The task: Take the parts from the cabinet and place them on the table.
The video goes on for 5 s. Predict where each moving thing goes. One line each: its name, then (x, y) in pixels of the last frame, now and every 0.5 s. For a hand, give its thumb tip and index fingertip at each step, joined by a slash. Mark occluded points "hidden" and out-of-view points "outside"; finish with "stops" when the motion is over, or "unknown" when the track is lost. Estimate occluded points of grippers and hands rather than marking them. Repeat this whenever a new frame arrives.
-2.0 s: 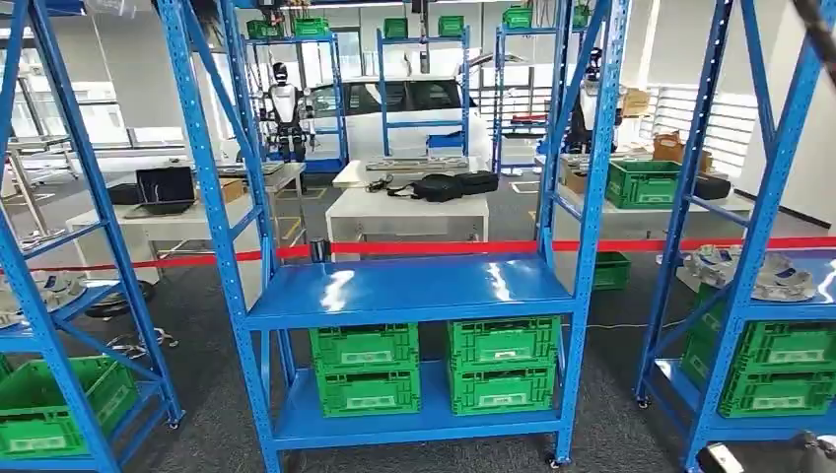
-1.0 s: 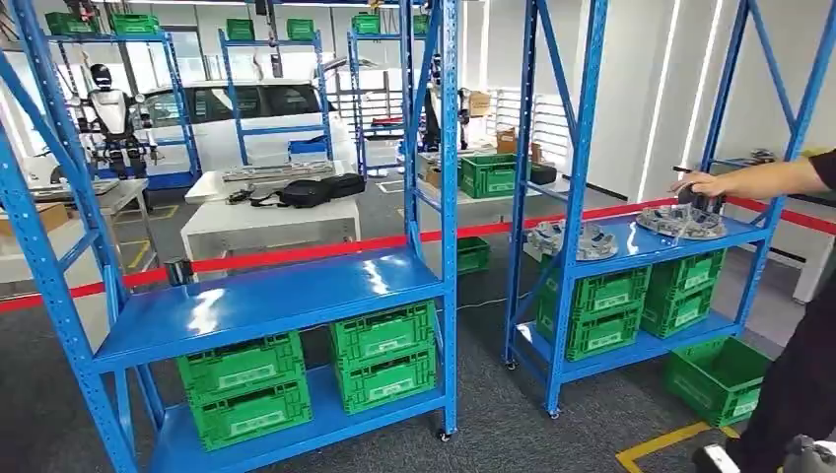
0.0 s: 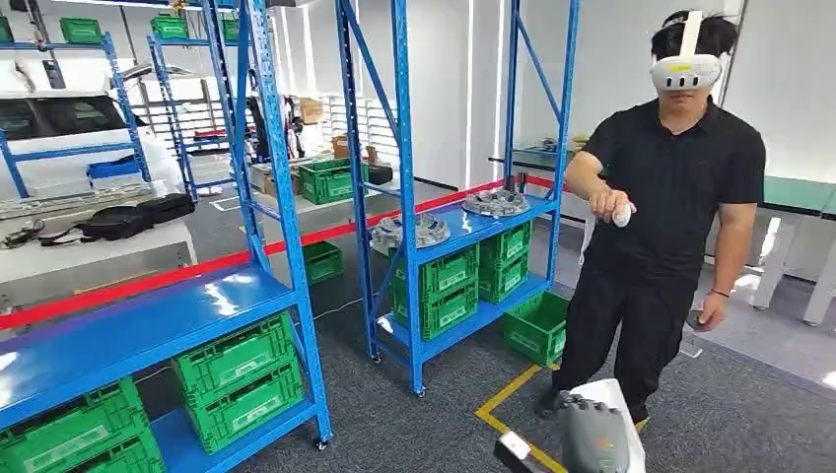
white curved plastic part: (609, 442) (534, 436) (498, 434) (500, 431) (508, 429) (509, 421) (526, 372) (541, 340) (556, 334) (565, 328) (580, 325)
right robot hand: (554, 416)/(564, 397) (483, 419)/(490, 402) (447, 418)/(452, 402) (448, 416)/(452, 400) (457, 410)/(461, 395) (457, 398)/(461, 383) (467, 339)/(468, 321) (477, 299)/(476, 279) (489, 289)/(488, 268) (498, 283)/(496, 262) (515, 281)/(513, 260)

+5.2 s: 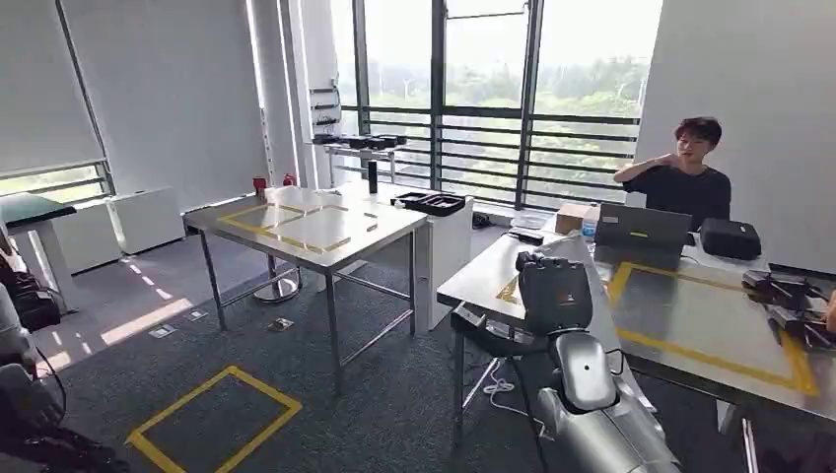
white curved plastic part: (588, 324) (598, 330) (598, 332) (602, 335) (601, 332) (601, 332) (597, 332) (596, 340) (574, 338) (547, 332) (520, 327)
right robot hand: (522, 280)/(521, 259) (533, 283)/(532, 262) (536, 285)/(534, 264) (539, 289)/(538, 268) (536, 290)/(533, 269) (536, 290)/(533, 269) (530, 294)/(527, 273) (530, 302)/(527, 282) (508, 305)/(503, 287) (480, 308)/(472, 292) (452, 311)/(441, 297)

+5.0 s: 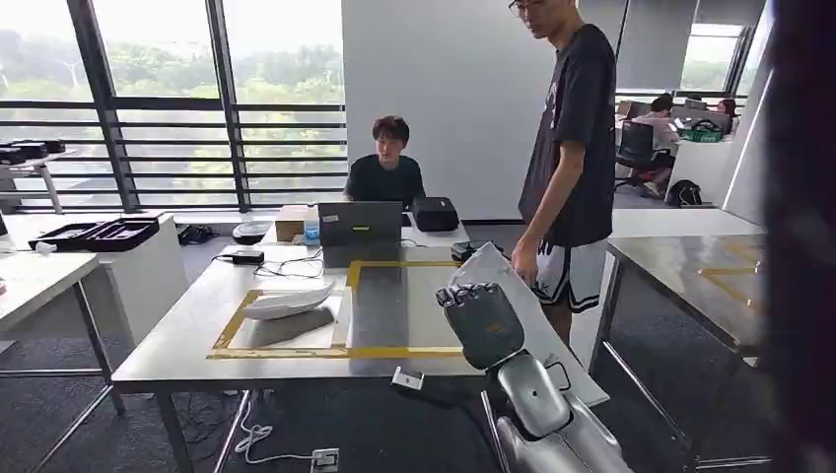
white curved plastic part: (520, 327) (507, 325) (495, 330) (492, 335) (495, 341) (491, 351) (483, 349) (483, 335) (483, 341) (487, 345) (491, 378)
right robot hand: (452, 311)/(441, 297) (437, 315)/(426, 301) (421, 324)/(408, 310) (415, 327)/(401, 314) (414, 328)/(400, 314) (412, 332)/(399, 318) (408, 334)/(395, 319) (409, 325)/(396, 311) (412, 331)/(399, 318) (416, 336)/(404, 323) (425, 370)/(412, 356)

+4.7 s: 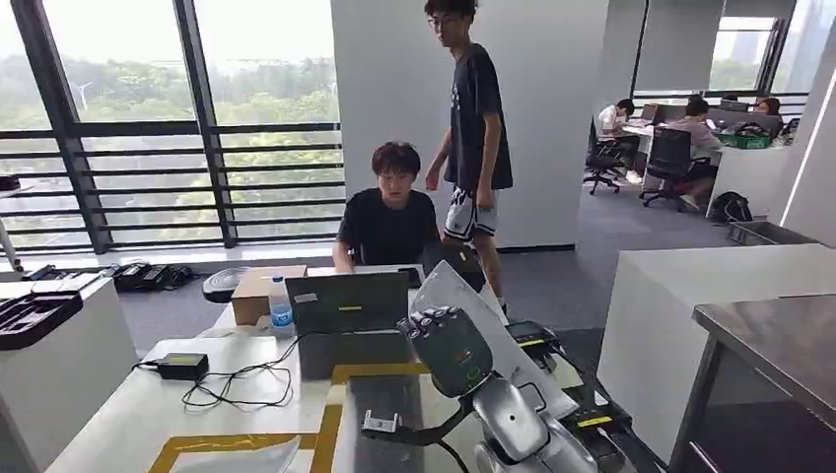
white curved plastic part: (487, 348) (494, 399) (473, 425) (439, 447) (405, 469) (402, 471) (407, 471) (404, 471) (399, 471) (392, 471) (353, 465)
right robot hand: (417, 338)/(404, 325) (430, 391)/(418, 376) (423, 422)/(411, 408) (411, 442)/(406, 393) (398, 461)/(401, 379) (429, 439)/(440, 359) (458, 460)/(475, 376) (471, 462)/(490, 377) (480, 456)/(501, 372) (488, 453)/(510, 368) (486, 456)/(510, 371)

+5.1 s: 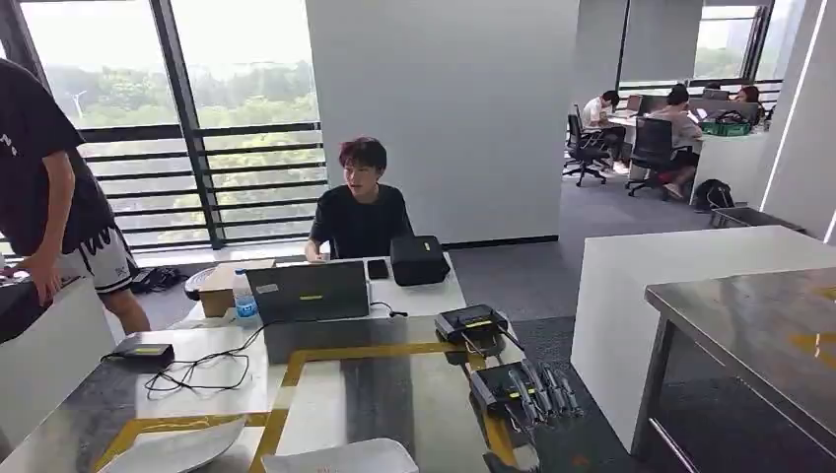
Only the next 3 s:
white curved plastic part: (344, 463) (371, 433) (373, 410) (403, 380) (399, 358) (417, 331) (414, 314)

